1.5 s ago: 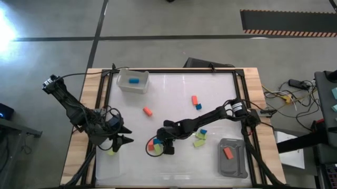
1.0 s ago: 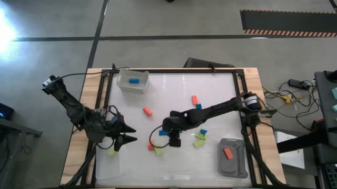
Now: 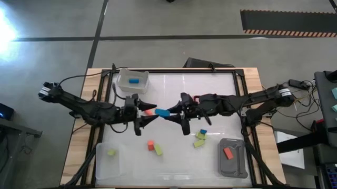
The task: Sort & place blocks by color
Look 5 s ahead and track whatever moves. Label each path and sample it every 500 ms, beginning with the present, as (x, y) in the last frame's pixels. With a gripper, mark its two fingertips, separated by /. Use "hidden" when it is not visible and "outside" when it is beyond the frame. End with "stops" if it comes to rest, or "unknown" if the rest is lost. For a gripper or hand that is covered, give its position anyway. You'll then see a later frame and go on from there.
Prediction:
flat blue block: (162, 112) (162, 112) (163, 112) (163, 112) (163, 108) (163, 105) hidden (133, 82) (132, 85) stops
robot's left gripper: (157, 106)/(159, 115) (162, 106)/(164, 114) (163, 109)/(163, 116) (163, 108)/(163, 112) (164, 105)/(164, 108) (163, 101)/(163, 104) (140, 81)/(143, 82) (134, 77)/(137, 78) (133, 77)/(140, 80) (137, 74)/(143, 77) (147, 75)/(152, 78)
robot's right gripper: (165, 117)/(165, 112) (163, 116)/(163, 112) (166, 116)/(166, 112) (165, 117)/(165, 112) (166, 116)/(167, 110) (173, 111)/(174, 105) (187, 105)/(189, 99) (186, 106)/(189, 100) (186, 104)/(189, 99) (189, 106)/(192, 101) (191, 117)/(196, 115)

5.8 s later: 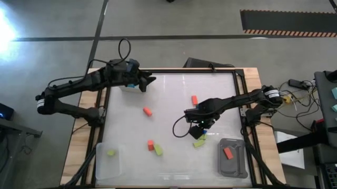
green arch block: (201, 135) (201, 135) (201, 135) (200, 135) (200, 135) hidden (178, 107) (177, 106) (175, 108) (159, 120) (137, 137)
robot's left gripper: (152, 74)/(156, 77) (153, 70)/(156, 73) (152, 69)/(154, 73) (152, 66)/(155, 70) (154, 71)/(156, 74) (160, 99)/(159, 105) (174, 104)/(173, 111) (180, 103)/(178, 110) (179, 106)/(179, 109) (159, 121)/(161, 123) (116, 145)/(120, 147)
robot's right gripper: (200, 134)/(205, 129) (198, 136)/(201, 130) (196, 138)/(199, 132) (196, 137)/(198, 132) (193, 134)/(194, 130) (179, 111)/(181, 108) (177, 104)/(177, 101) (177, 102)/(177, 99) (176, 102)/(177, 97) (179, 98)/(180, 92) (178, 96)/(180, 91)

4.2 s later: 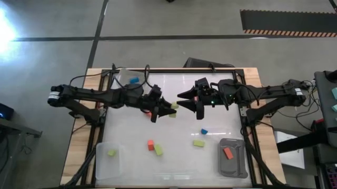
green arch block: (173, 109) (150, 127) (127, 144) (109, 159) (111, 160) (112, 161) stops
robot's left gripper: (176, 109)/(176, 111) (142, 133)/(145, 134) (107, 151)/(111, 154) (109, 156)/(113, 159) (109, 157)/(113, 160) (108, 157)/(114, 162) (113, 158)/(118, 162) (131, 122)/(133, 126) (128, 109)/(131, 113) (126, 104)/(129, 108) (126, 104)/(129, 109)
robot's right gripper: (177, 101)/(178, 96) (178, 97)/(180, 91) (179, 95)/(181, 90) (179, 94)/(181, 89) (179, 94)/(181, 89) (179, 95)/(181, 90) (181, 97)/(183, 93) (170, 98)/(174, 95) (154, 102)/(158, 99) (145, 110)/(150, 106) (147, 114)/(151, 110)

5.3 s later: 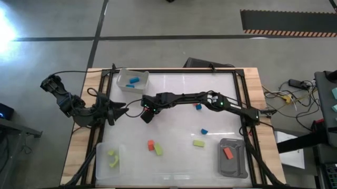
red cylinder block: (147, 111) hidden (202, 144) (225, 153) (246, 161) (242, 162) (242, 160) (241, 161) (238, 162) (228, 164) (226, 165)
robot's right gripper: (148, 113)/(151, 110) (161, 117)/(164, 114) (193, 138)/(196, 136) (235, 166)/(238, 163) (248, 165)/(250, 161) (241, 166)/(243, 163) (241, 164)/(243, 160) (241, 164)/(243, 161) (239, 165)/(242, 161) (238, 165)/(241, 160) (238, 169)/(241, 164)

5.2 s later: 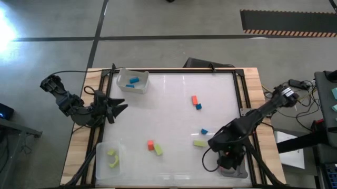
blue half-round block: (204, 131) hidden hidden hidden hidden hidden (172, 111) (171, 110) (170, 109) (171, 107) (171, 106)
robot's left gripper: (126, 100)/(128, 105) (131, 103)/(135, 108) (135, 101)/(139, 105) (137, 97)/(141, 99) (137, 96)/(142, 98) (139, 98)/(144, 101) (155, 110)/(159, 117) (164, 107)/(168, 114) (169, 108)/(171, 113) (170, 109)/(171, 111) (171, 108)/(171, 110)
robot's right gripper: (236, 170)/(239, 166) (205, 138)/(208, 135) (201, 130)/(205, 125) (205, 134)/(208, 128) (202, 135)/(206, 129) (200, 132)/(202, 130) (175, 118)/(175, 116) (169, 112)/(169, 110) (169, 110)/(168, 108) stops

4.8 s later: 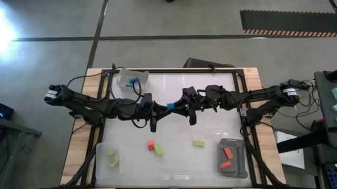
blue half-round block: (171, 107) (172, 105) (167, 103) (150, 98) hidden hidden hidden hidden hidden hidden hidden
robot's left gripper: (171, 109)/(171, 111) (171, 109)/(171, 110) (171, 109)/(171, 109) (166, 110)/(166, 110) (143, 108)/(143, 108) (142, 102)/(142, 102) (144, 96)/(149, 98) (140, 96)/(146, 98) (140, 97)/(147, 99) (141, 97)/(146, 98) (144, 100)/(147, 101)
robot's right gripper: (169, 110)/(168, 107) (169, 110)/(168, 106) (169, 109)/(169, 109) (174, 110)/(174, 110) (192, 105)/(192, 105) stops

